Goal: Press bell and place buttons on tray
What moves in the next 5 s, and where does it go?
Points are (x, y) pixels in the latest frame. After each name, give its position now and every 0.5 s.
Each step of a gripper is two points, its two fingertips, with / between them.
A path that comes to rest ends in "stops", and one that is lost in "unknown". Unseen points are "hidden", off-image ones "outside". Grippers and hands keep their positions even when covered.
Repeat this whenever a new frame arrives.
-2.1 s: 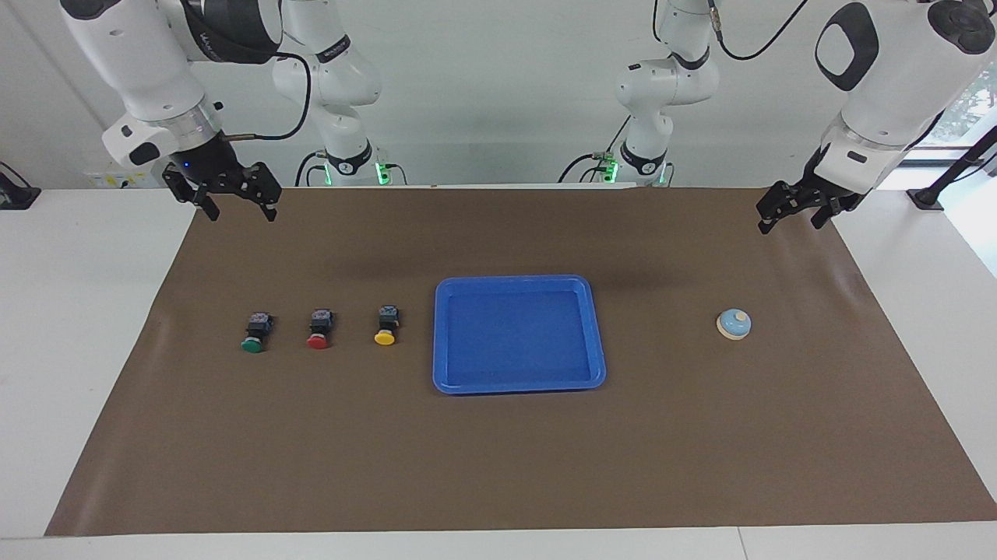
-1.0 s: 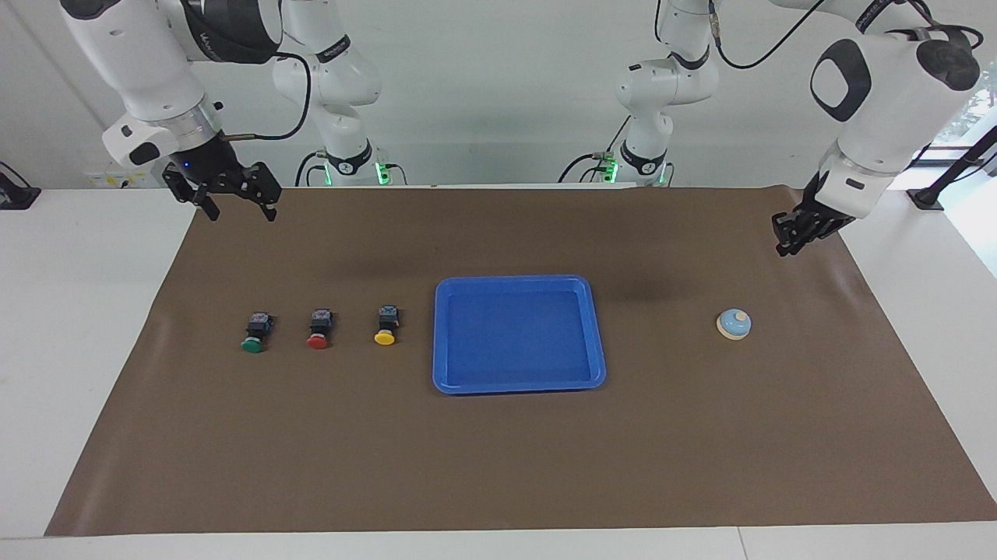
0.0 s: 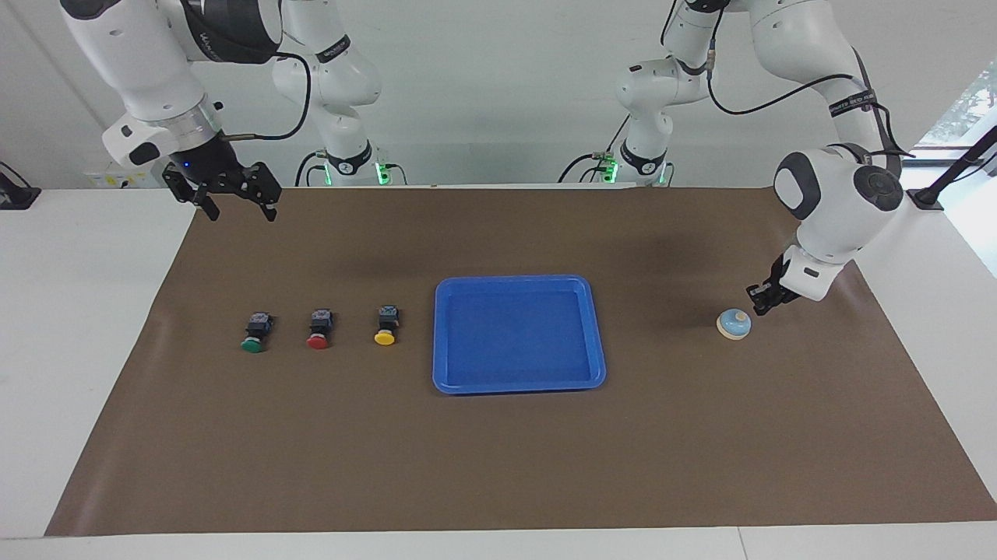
robot's left gripper: (765, 311)/(765, 311) (756, 315)/(756, 315) (748, 316)/(748, 316) (751, 315)/(751, 315) (763, 284)/(783, 281) (763, 246)/(808, 239) (758, 209)/(804, 201) (754, 202)/(801, 195) (750, 215)/(797, 209) stops

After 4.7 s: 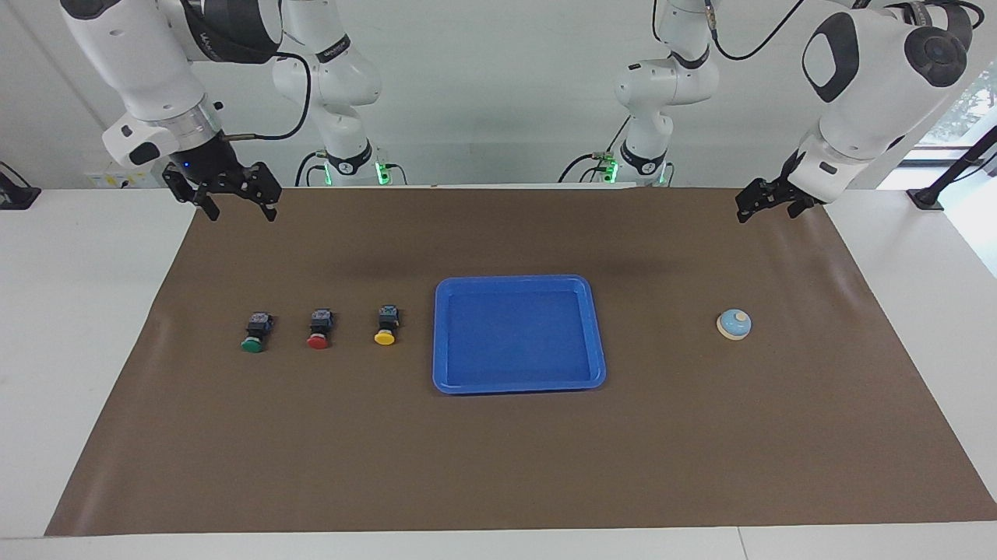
green push button: (255, 331) (255, 331) (255, 331) (255, 331) (255, 331) (255, 331) (255, 331) (253, 332) (281, 333) (352, 329) (415, 328)
robot's right gripper: (216, 216)/(270, 217) (216, 216)/(270, 217) (216, 216)/(270, 217) (197, 224)/(250, 225) (197, 282)/(244, 285) (216, 314)/(259, 316) (228, 324)/(269, 326) (246, 321)/(271, 322) (257, 327)/(276, 327) (364, 316)/(384, 315) (446, 323)/(465, 324)

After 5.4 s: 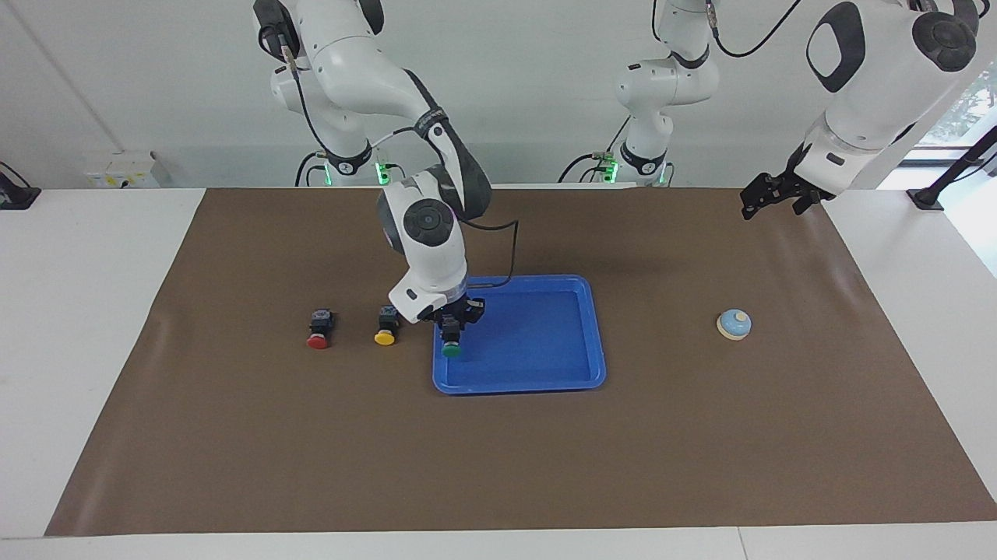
red push button: (319, 328) (319, 328) (319, 328) (319, 328) (319, 328) (319, 328) (319, 328) (320, 330) (341, 331) (454, 329) (501, 333)
robot's right gripper: (442, 327)/(461, 327) (445, 324)/(463, 325) (452, 321)/(470, 321) (430, 313)/(472, 315) (321, 317)/(368, 320) (302, 318)/(345, 320) (296, 322)/(334, 322) (311, 324)/(330, 324) (367, 317)/(387, 315) (487, 326)/(507, 325) (489, 333)/(507, 333)

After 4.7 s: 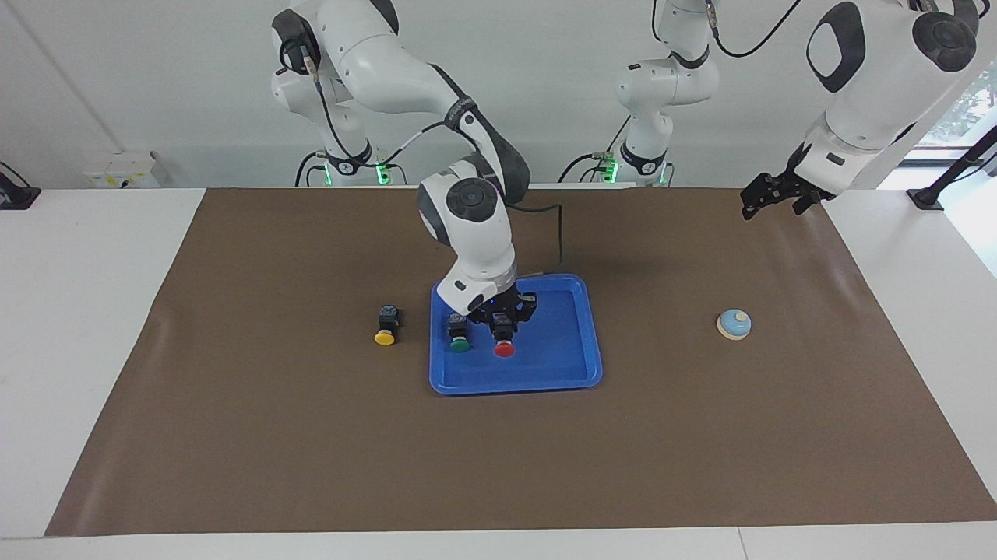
yellow push button: (386, 325) (386, 325) (386, 325) (386, 325) (386, 325) (386, 325) (386, 325) (386, 325) (384, 326) (422, 323) (517, 317)
robot's right gripper: (493, 336)/(512, 336) (491, 324)/(509, 325) (491, 313)/(513, 314) (436, 300)/(481, 305) (348, 303)/(392, 311) (352, 308)/(395, 313) (361, 316)/(403, 319) (370, 315)/(407, 317) (379, 319)/(396, 320) (417, 310)/(436, 310) (513, 313)/(532, 310)

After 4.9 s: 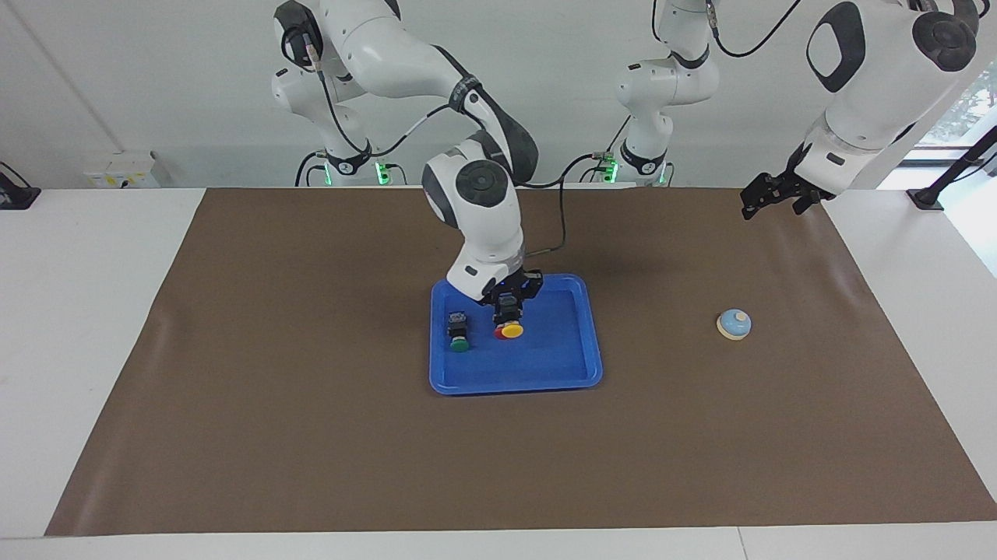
yellow push button: (509, 317) (538, 317) (562, 318) stops
robot's right gripper: (496, 310)/(515, 307) (540, 307)/(558, 305) (553, 311)/(570, 310) (536, 311)/(575, 309) (481, 303)/(529, 303) (309, 277)/(366, 273) (213, 252)/(270, 249) (184, 246)/(241, 245) (200, 229)/(254, 229) (206, 225)/(261, 225) (200, 221)/(256, 221)

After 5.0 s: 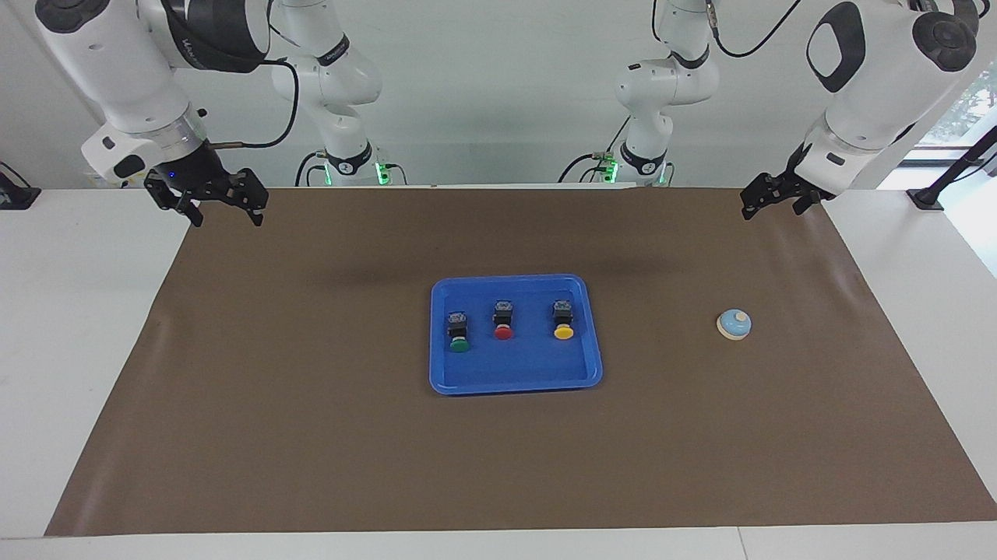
robot's left gripper: (751, 214)/(798, 208) (751, 214)/(798, 208) (751, 214)/(798, 208) (751, 214)/(798, 208) (751, 214)/(798, 208) (758, 223)/(796, 217) (773, 246)/(773, 246) (755, 286)/(756, 286) (751, 310)/(752, 310) (753, 313)/(753, 313) (747, 317)/(747, 317)

